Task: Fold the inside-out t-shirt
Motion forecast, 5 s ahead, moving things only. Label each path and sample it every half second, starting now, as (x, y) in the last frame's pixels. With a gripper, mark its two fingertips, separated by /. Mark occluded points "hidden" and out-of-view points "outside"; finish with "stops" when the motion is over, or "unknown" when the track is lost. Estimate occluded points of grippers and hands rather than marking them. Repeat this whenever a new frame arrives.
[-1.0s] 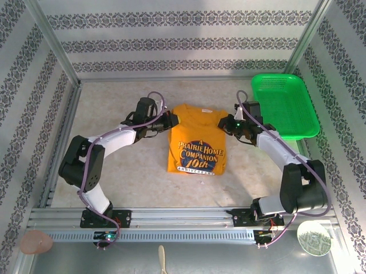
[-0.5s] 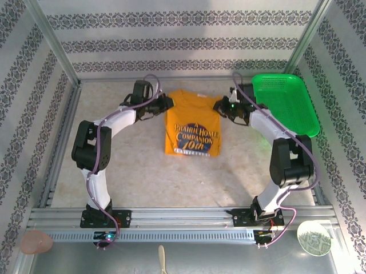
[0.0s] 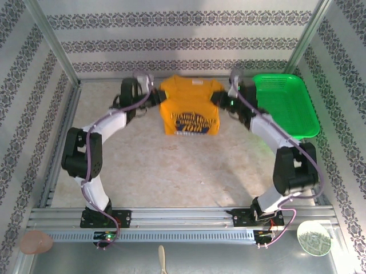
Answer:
orange printed t-shirt: (191, 106) (188, 131) (190, 81) (186, 107) (184, 130) (186, 128) stops
robot's left gripper: (168, 95)/(168, 95) (165, 120)/(165, 120) (167, 71)/(167, 71) (163, 121)/(164, 121) (161, 125)/(161, 125) (162, 124)/(163, 123) (153, 121)/(164, 117) (169, 120)/(179, 115) (169, 124)/(179, 119) (172, 105)/(181, 99) (168, 109)/(177, 103)
robot's right gripper: (211, 96)/(211, 96) (210, 126)/(211, 126) (212, 75)/(212, 75) (204, 128)/(205, 128) (208, 130)/(209, 130) (207, 126)/(208, 126) (215, 117)/(220, 121) (197, 125)/(199, 126) (201, 124)/(203, 126) (205, 103)/(207, 106) (203, 108)/(205, 110)

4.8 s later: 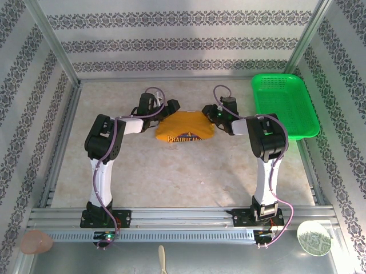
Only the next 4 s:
orange printed t-shirt: (185, 126) (184, 125) (184, 125) (175, 122) (158, 117) (134, 111) (125, 108) stops
green plastic basket: (285, 106) (285, 106) (285, 106) (285, 106) (285, 106) (285, 106) (284, 104) (282, 101) (280, 98)
robot's left gripper: (170, 111)/(179, 106) (161, 105)/(172, 99) (153, 124)/(166, 119) (168, 127)/(169, 127) (133, 114)/(133, 113) (98, 113)/(112, 108) (81, 100)/(99, 91) (109, 143)/(128, 142) (110, 127)/(129, 128)
robot's right gripper: (203, 110)/(205, 112) (206, 102)/(209, 105) (200, 124)/(203, 127) (199, 126)/(202, 129) (219, 109)/(225, 114) (232, 123)/(243, 132) (254, 119)/(273, 129) (250, 128)/(270, 134) (242, 120)/(262, 122)

